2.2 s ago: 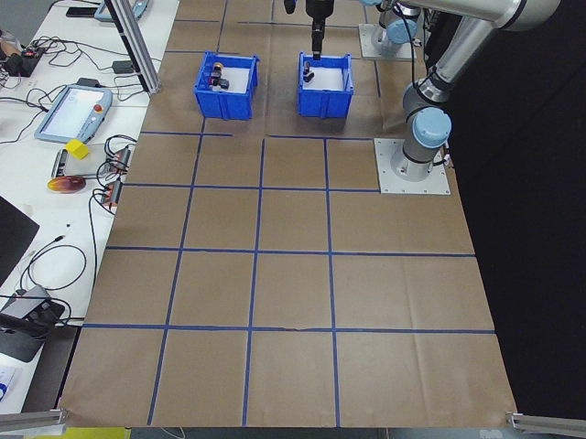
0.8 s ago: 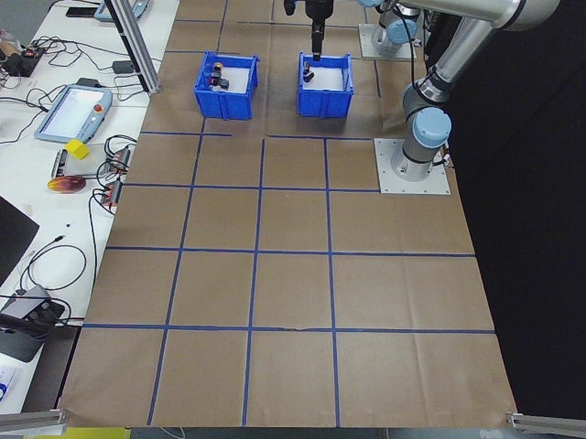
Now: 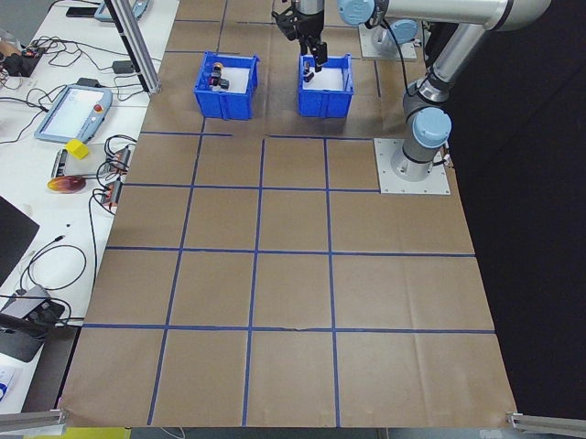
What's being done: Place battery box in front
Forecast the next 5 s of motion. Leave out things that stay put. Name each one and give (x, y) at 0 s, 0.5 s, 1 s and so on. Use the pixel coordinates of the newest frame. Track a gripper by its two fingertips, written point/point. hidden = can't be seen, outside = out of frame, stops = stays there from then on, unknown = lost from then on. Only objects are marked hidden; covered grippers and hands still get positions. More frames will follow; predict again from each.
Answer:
blue bin with batteries and small parts: (226, 86) (226, 86) (226, 86) (226, 86) (226, 86) (226, 85) (226, 81) (226, 65) (226, 40) (230, 19) (244, 9)
blue bin with white liner: (325, 85) (325, 85) (325, 85) (325, 85) (325, 85) (325, 85) (325, 85) (319, 84) (308, 81) (292, 80) (265, 80)
left gripper: outside (253, 4)/(272, 12) (248, 28)/(269, 34) (242, 55)/(266, 58) (239, 74)/(264, 76) (242, 78)/(264, 78) (246, 73)/(256, 73) (247, 57)/(252, 57) (246, 31)/(251, 31) (245, 13)/(251, 13) outside
right gripper: (304, 56)/(319, 70) (302, 61)/(326, 70) (312, 65)/(337, 71) (325, 70)/(349, 72) (334, 74)/(357, 74) (337, 77)/(356, 77) (343, 81)/(353, 81) (340, 81)/(346, 81) (330, 79)/(335, 79) (314, 78)/(319, 78) (287, 78)/(292, 78)

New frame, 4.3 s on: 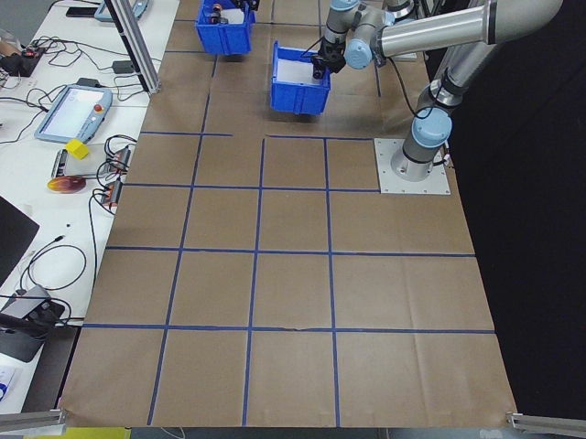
blue bin with batteries and small parts: (225, 23) (240, 12) (254, 2) (260, 1) (265, 0) (272, 5) (279, 12) (286, 22) (294, 37) (302, 51) (305, 59)
blue bin with white liner: (300, 80) (273, 80) (247, 81) (237, 82) (226, 83) stops
left gripper: (245, 13)/(251, 13) outside outside outside outside outside outside outside outside (325, 44)/(331, 44) (323, 47)/(331, 48)
right gripper: (322, 78)/(328, 78) (295, 78)/(301, 78) (269, 78)/(274, 78) (259, 77)/(264, 77) (248, 77)/(254, 77) (251, 70)/(263, 73) (257, 62)/(277, 67) (267, 59)/(287, 66) (282, 59)/(293, 69) (296, 59)/(300, 72) (300, 59)/(302, 72)

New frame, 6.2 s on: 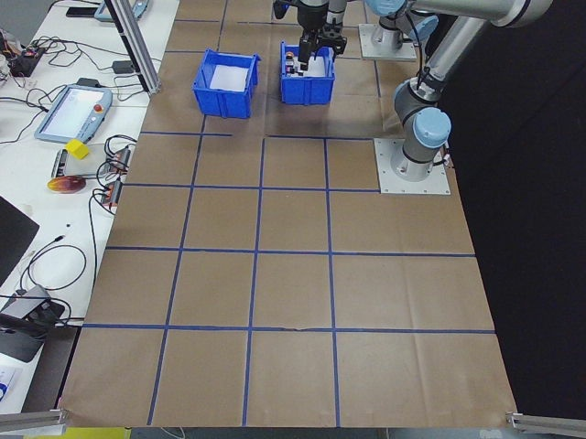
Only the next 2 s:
left gripper: (315, 57)/(334, 60) (310, 42)/(326, 49) (309, 36)/(322, 44) (312, 34)/(321, 44) (313, 33)/(320, 44)

